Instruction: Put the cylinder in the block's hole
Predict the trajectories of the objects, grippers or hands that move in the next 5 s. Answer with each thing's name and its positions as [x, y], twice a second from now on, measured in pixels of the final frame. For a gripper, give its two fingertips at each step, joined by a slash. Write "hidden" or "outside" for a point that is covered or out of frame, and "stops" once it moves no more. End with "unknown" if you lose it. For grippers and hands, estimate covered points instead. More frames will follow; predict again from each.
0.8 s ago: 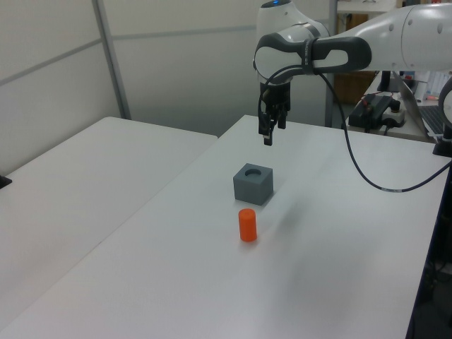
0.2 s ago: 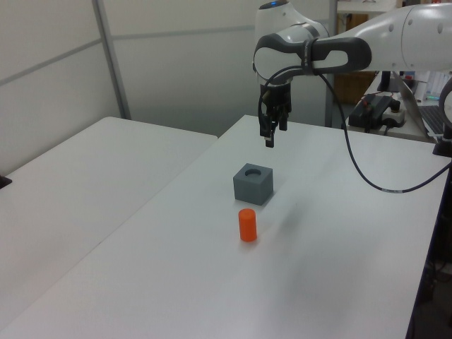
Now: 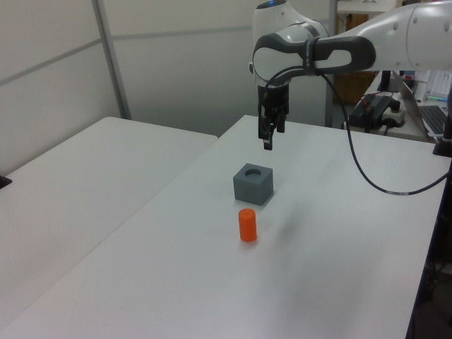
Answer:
orange cylinder: [247, 225] [247, 225] [247, 225] [244, 223] [241, 206] [246, 150] [253, 163] [256, 162] [254, 166] stops
gripper: [281, 132]/[269, 149] [274, 164]/[266, 184] [256, 201]/[250, 223] [249, 212]/[244, 229] [237, 196]/[232, 207] [251, 140]/[243, 148] [257, 153]/[250, 161] [260, 151]/[252, 160] [262, 146]/[249, 160] [269, 134]/[256, 150] [271, 134]/[258, 150]

